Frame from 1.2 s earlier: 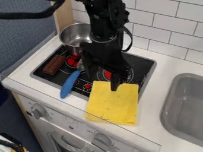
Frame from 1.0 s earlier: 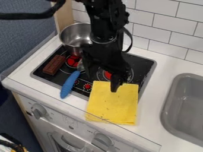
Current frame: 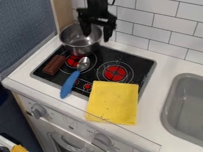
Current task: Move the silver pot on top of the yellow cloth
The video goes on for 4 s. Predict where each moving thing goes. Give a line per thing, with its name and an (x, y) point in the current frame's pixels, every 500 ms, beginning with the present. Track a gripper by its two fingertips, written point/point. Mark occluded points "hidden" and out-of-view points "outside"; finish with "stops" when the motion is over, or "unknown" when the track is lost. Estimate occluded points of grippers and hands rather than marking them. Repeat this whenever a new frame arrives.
silver pot: (81, 39) (81, 40) (79, 41) (89, 28) (109, 33) (115, 61) (111, 78) (109, 92) (111, 91)
black robot gripper: (87, 36)/(106, 42) (88, 45)/(102, 51) (89, 49)/(98, 54) (104, 35)/(110, 39) (129, 45)/(135, 51) (135, 78)/(141, 86) (128, 96)/(134, 104) (123, 109)/(129, 117) (124, 106)/(134, 115)

